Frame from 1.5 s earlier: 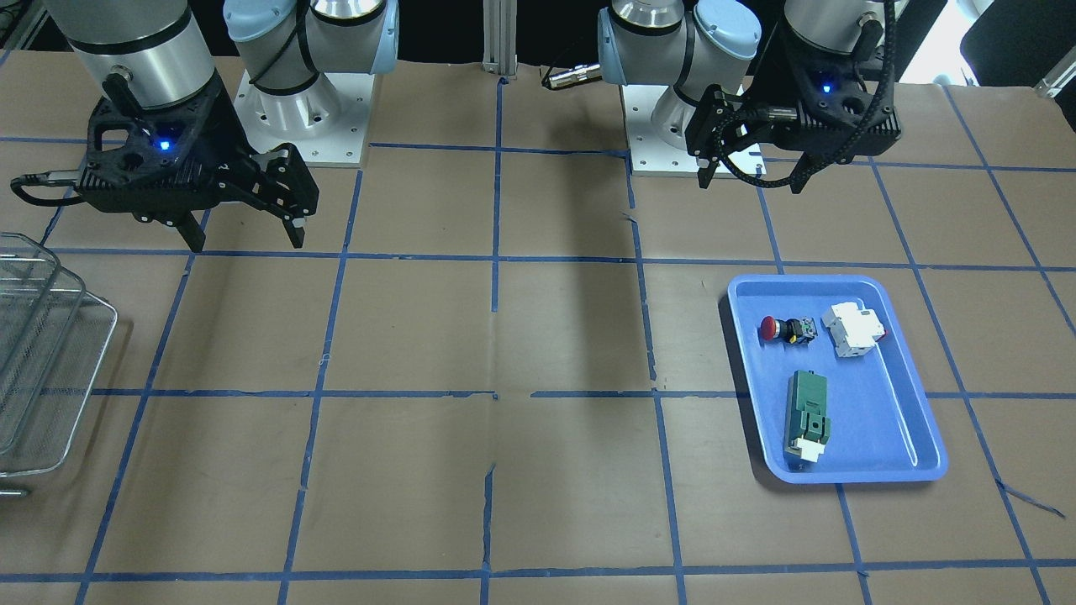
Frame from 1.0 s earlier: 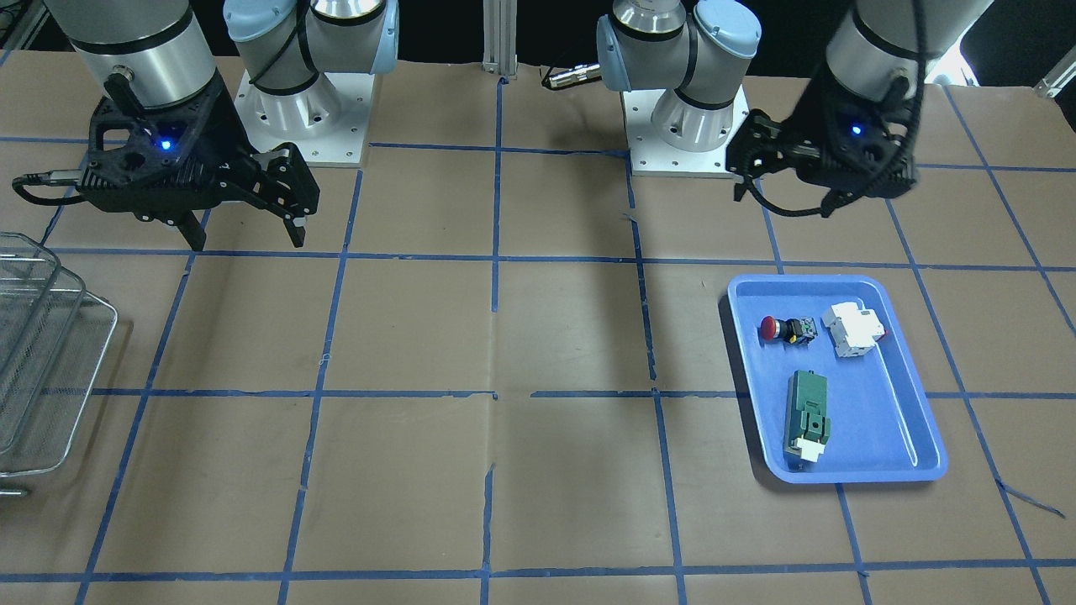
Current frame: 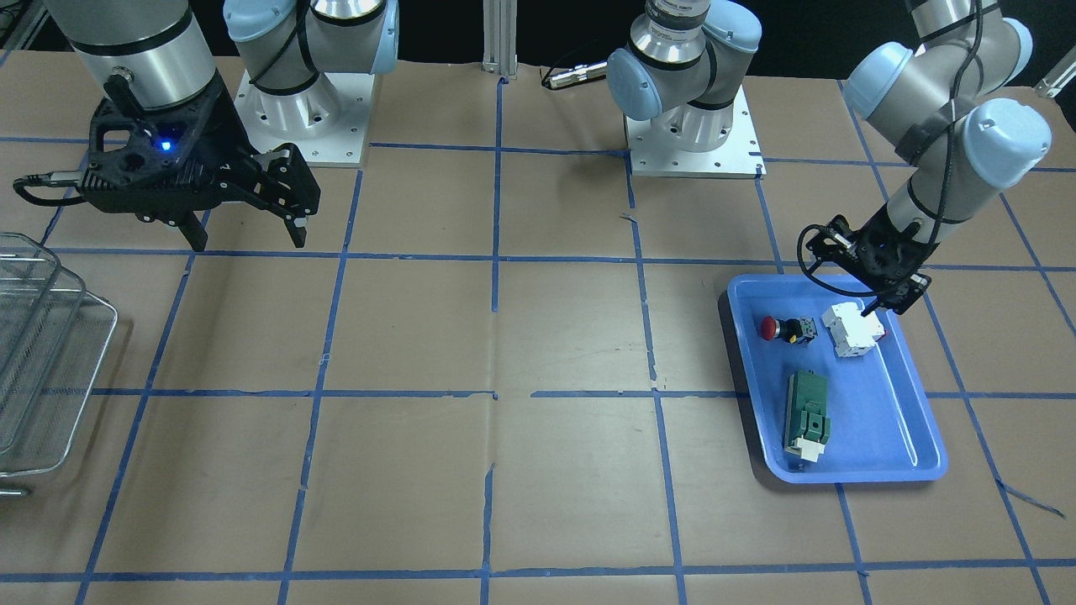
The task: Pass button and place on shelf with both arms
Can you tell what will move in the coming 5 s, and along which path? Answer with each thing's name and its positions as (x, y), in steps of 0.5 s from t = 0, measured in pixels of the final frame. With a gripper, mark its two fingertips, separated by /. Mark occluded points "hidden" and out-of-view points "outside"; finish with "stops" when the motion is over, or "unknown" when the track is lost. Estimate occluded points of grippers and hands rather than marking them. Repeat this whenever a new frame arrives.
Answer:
red-capped push button: (788, 329) (788, 329) (788, 329) (788, 329) (785, 329) (748, 320) (625, 286) (520, 264) (429, 251) (338, 237) (321, 226)
robot's left gripper: (860, 312)/(810, 275) (833, 337)/(801, 290) (824, 354)/(795, 306) (812, 353)/(786, 306) (803, 345)/(791, 320) (780, 344)/(768, 322) (668, 320)/(657, 295) (493, 275)/(484, 248) (395, 263)/(386, 237) (347, 268)/(338, 240) (335, 244)/(331, 217)
robot's right gripper: (299, 241)/(208, 245) (299, 241)/(208, 245) (299, 241)/(208, 245) (300, 241)/(209, 245) (300, 241)/(209, 245) (295, 242)/(204, 246) (214, 253)/(124, 254) (115, 248)/(48, 251) (92, 220)/(52, 240) (149, 184)/(130, 221) (211, 171)/(196, 213)

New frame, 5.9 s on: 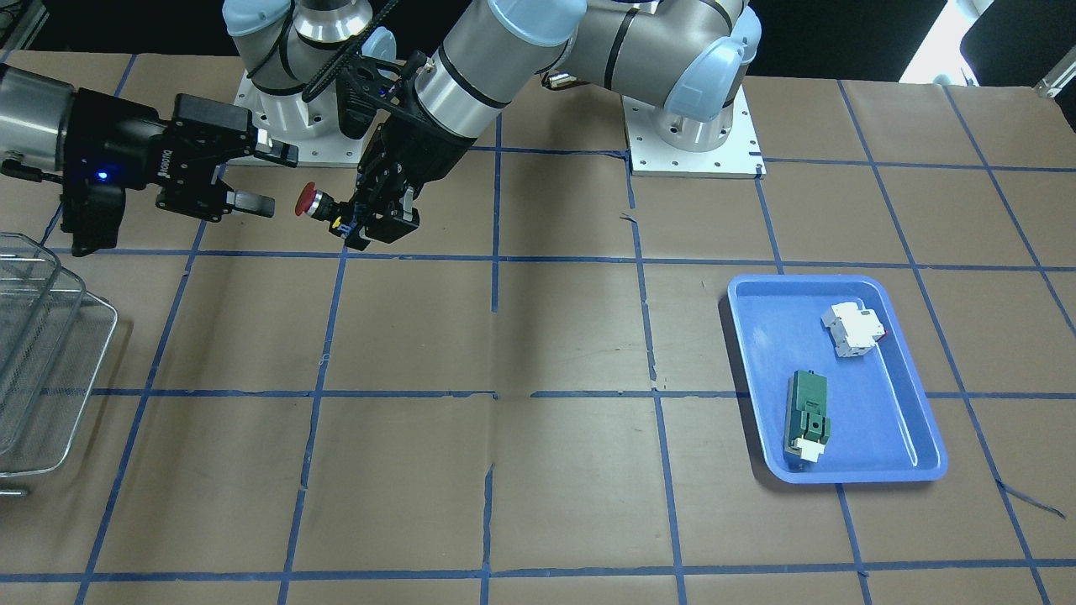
red-capped push button: (330, 210) (330, 210) (330, 210) (330, 210) (299, 213) (216, 222) hidden hidden hidden hidden hidden
robot's left gripper: (350, 248)/(348, 221) (350, 247)/(348, 221) (350, 245)/(347, 219) (350, 245)/(348, 216) (363, 254)/(355, 197) (511, 305)/(473, 243) (721, 327)/(655, 281) (771, 269)/(696, 249) (780, 243)/(702, 238) (771, 238)/(694, 234) (769, 237)/(691, 232)
robot's right gripper: (297, 158)/(275, 205) (318, 162)/(294, 209) (322, 173)/(307, 203) (323, 179)/(312, 199) (317, 178)/(306, 199) (224, 187)/(202, 206) (40, 234)/(2, 243) outside outside outside outside

